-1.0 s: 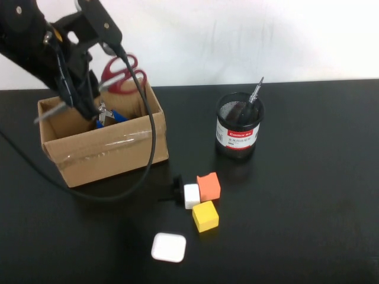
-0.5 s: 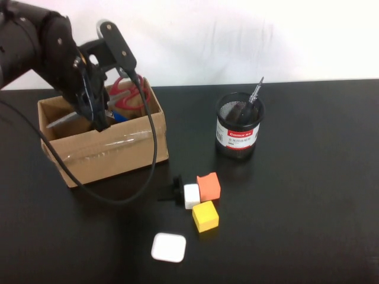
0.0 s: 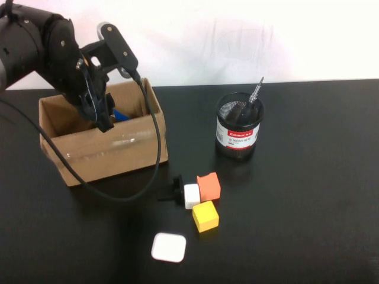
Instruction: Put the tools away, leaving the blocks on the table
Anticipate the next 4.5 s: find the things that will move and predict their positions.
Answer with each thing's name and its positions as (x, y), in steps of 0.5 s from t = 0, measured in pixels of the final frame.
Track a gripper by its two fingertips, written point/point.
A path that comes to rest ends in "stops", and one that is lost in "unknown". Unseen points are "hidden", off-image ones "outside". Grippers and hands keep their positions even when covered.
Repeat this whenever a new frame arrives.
robot's left gripper: (100, 100)/(107, 113) (70, 77)/(72, 79) outside outside outside outside outside outside outside outside

